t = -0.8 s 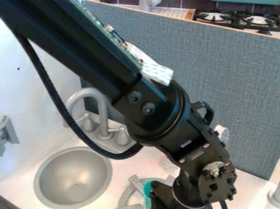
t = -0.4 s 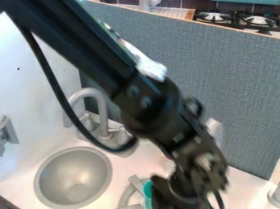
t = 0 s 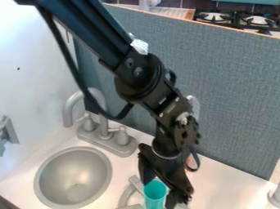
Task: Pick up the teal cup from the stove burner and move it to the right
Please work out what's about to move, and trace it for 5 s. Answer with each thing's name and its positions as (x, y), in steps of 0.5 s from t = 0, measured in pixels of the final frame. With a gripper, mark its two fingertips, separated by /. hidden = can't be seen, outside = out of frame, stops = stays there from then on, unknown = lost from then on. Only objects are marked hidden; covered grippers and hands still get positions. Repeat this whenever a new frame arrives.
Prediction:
teal cup: (155, 197) (155, 197) (155, 197) (155, 199) (174, 204) (193, 207) hidden hidden hidden hidden hidden
black robot gripper: (146, 185)/(169, 207) (150, 188)/(173, 207) (153, 195)/(176, 207) (156, 202)/(169, 207) (177, 206)/(185, 207) (197, 207)/(204, 207) outside outside outside outside outside

